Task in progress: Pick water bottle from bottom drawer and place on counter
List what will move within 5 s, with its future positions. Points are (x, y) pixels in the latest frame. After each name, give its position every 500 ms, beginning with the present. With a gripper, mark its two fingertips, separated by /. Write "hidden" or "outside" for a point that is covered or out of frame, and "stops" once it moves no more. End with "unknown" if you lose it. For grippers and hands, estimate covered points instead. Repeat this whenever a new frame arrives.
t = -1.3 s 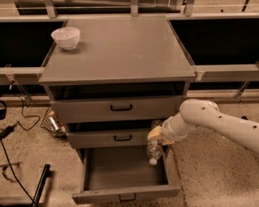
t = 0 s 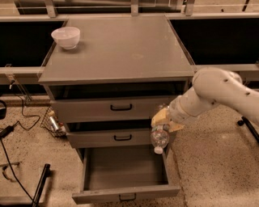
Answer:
clear plastic water bottle: (161, 129) (168, 119) (170, 114) (171, 98) (168, 79) (158, 74) (148, 68) (140, 63) (136, 53) (134, 50) (132, 52)
robot gripper: (152, 125)/(169, 131) (158, 115)/(178, 123) (159, 111)/(180, 118) (159, 94)/(182, 100) (155, 74)/(179, 80) (146, 69)/(169, 75) (137, 64)/(158, 69) (130, 58)/(149, 64) (126, 50)/(144, 57) (124, 45)/(142, 53) (124, 45)/(140, 54)

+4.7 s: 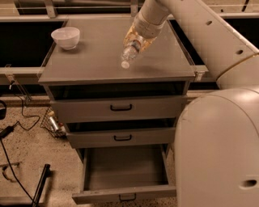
clear plastic water bottle: (133, 49) (132, 53) (131, 55) (131, 57) stops
robot gripper: (124, 44)/(141, 52) (124, 46)/(140, 55) (125, 48)/(140, 57) (125, 49)/(139, 59) (125, 50)/(139, 59) (125, 51)/(139, 61) (125, 52)/(139, 62) (125, 52)/(139, 63) (125, 52)/(140, 63) (123, 52)/(141, 63) (120, 48)/(148, 65)

